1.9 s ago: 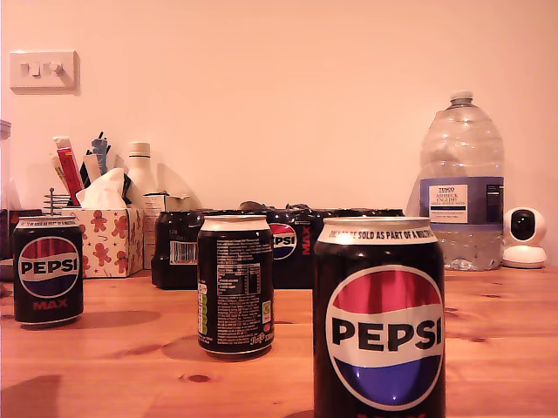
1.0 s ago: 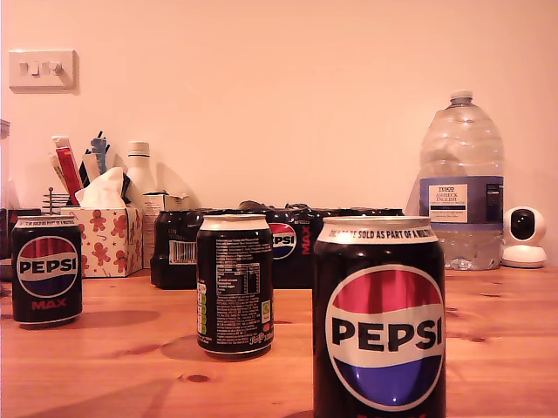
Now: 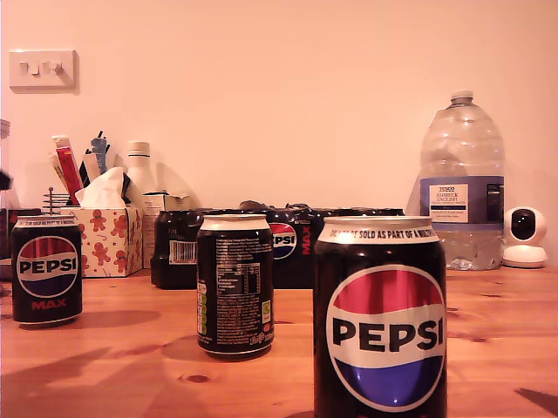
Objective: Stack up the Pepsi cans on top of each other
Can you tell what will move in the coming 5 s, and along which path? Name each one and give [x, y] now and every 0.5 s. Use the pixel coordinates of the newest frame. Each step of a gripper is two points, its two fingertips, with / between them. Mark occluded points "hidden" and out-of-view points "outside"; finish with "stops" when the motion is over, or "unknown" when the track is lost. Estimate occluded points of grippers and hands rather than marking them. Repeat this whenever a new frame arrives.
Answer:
black Pepsi Max can: [48, 273] [48, 273] [50, 272] [51, 271] [53, 271] [53, 271] [70, 272] [97, 207] [132, 152] [177, 111] [203, 107]
left gripper: [10, 181]/[0, 187] [39, 191]/[12, 198] [55, 231]/[25, 228] [68, 261]/[40, 251] [85, 272]/[56, 261] [86, 275]/[65, 266] [102, 277]/[84, 268] [129, 214]/[109, 212] [162, 162]/[141, 164] [206, 123]/[183, 129] [233, 118]/[210, 125]

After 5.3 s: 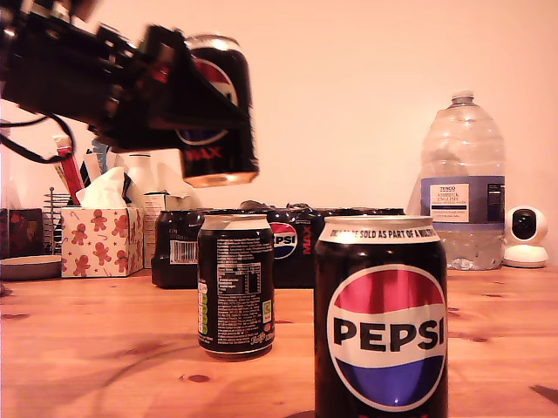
black Pepsi Max can: [214, 111] [225, 129] [234, 145] stops
left gripper: [247, 120]/[223, 127] [257, 141]/[236, 147] [265, 157]/[246, 162] [267, 155]/[245, 161] [273, 144]/[238, 156] [286, 89]/[243, 108] [302, 28]/[256, 54] [307, 7]/[266, 33] [279, 1]/[236, 6] [274, 0]/[231, 0] [277, 0]/[234, 0]
right gripper: outside outside outside outside outside outside [555, 160]/[556, 187] [534, 154]/[556, 183] [511, 164]/[530, 195] [501, 159]/[525, 206] [493, 149]/[528, 214]

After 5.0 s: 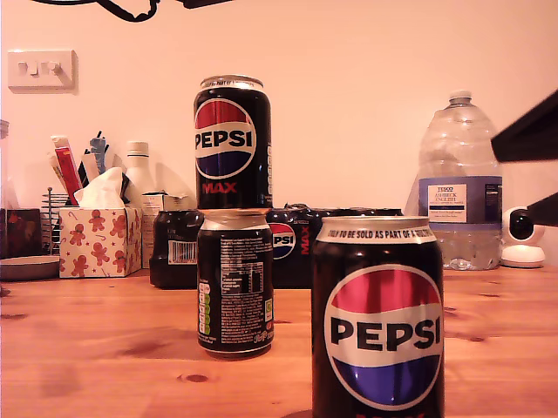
black Pepsi Max can: [379, 331] [379, 331] [379, 331] [379, 331] [379, 331] [379, 331] [379, 331] [382, 327] [381, 325] [348, 313] [308, 137]
left gripper: [277, 0]/[234, 0] [281, 0]/[239, 0] outside [244, 0]/[202, 0] [130, 44]/[98, 40] [94, 98]/[57, 98] [77, 125]/[31, 125] [77, 125]/[31, 125] [77, 125]/[31, 125] [77, 128]/[31, 129] [84, 126]/[37, 128]
right gripper: [493, 149]/[528, 214] [451, 195]/[498, 232] [431, 224]/[486, 246] [401, 239]/[453, 256] [348, 299]/[397, 292] [317, 310]/[366, 296] [296, 320]/[342, 300] [303, 320]/[331, 305] [302, 318]/[330, 302] [272, 304]/[298, 290] [248, 126]/[266, 128]

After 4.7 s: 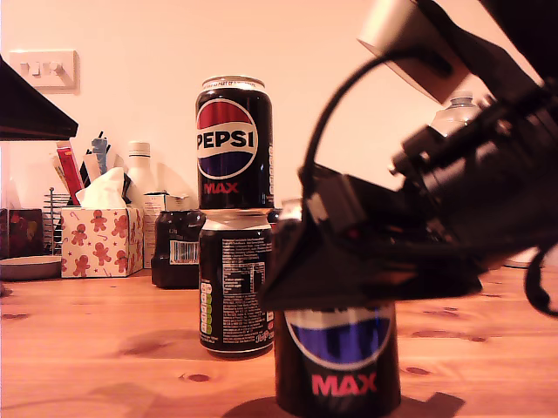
black Pepsi Max can: [336, 309] [296, 63] [280, 6] [269, 1] [257, 3] [245, 6] [239, 10] [235, 13] stops
left gripper: [77, 130]/[31, 131] [88, 125]/[40, 126] [89, 97]/[42, 101] [90, 74]/[42, 80] [92, 73]/[44, 79] [94, 72]/[45, 79] [94, 73]/[45, 80] [93, 76]/[45, 83] stops
right gripper: [261, 300]/[286, 286] [243, 51]/[257, 61] outside outside outside [192, 0]/[209, 12] [190, 2]/[208, 16] [186, 5]/[206, 21] [184, 7]/[204, 24] outside outside

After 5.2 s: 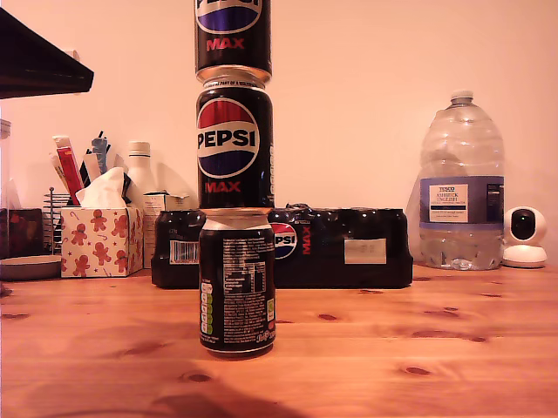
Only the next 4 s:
left gripper: [92, 81]/[45, 87] [94, 71]/[45, 77] [87, 67]/[40, 73] [73, 79]/[26, 83] [25, 100]/[4, 104] outside outside outside outside
right gripper: outside outside outside [414, 0]/[402, 17] [480, 4]/[464, 38] [523, 11]/[533, 80] outside outside outside

